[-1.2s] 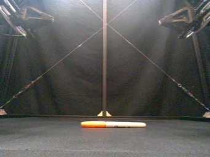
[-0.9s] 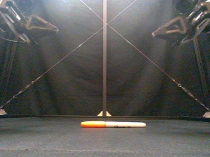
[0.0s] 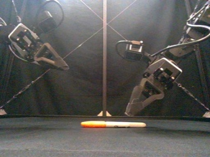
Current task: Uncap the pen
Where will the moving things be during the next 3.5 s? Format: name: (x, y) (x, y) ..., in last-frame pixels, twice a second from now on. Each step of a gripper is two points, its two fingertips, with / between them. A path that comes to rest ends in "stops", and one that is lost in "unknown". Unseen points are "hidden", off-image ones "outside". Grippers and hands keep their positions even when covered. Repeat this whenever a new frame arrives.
orange pen cap: (94, 124) (94, 124) (94, 121) (84, 63) (84, 58) (83, 58) (78, 55) (74, 52)
white marker pen body: (119, 125) (119, 125) (119, 120) (105, 68) (105, 63) (104, 62) (111, 60) (118, 58)
robot's left gripper: (61, 64)/(57, 60) (66, 65)/(59, 57) (72, 59)/(66, 50) (78, 55)/(73, 45) (79, 57)/(76, 47) (79, 55)/(77, 49) (76, 54)/(75, 50) (69, 50)/(68, 45)
robot's right gripper: (131, 98)/(126, 101) (133, 111)/(128, 113) (129, 107)/(128, 107) (115, 64)/(114, 65) (115, 58)/(114, 60) (114, 57)/(113, 59) (121, 54)/(120, 56) (129, 54)/(128, 56)

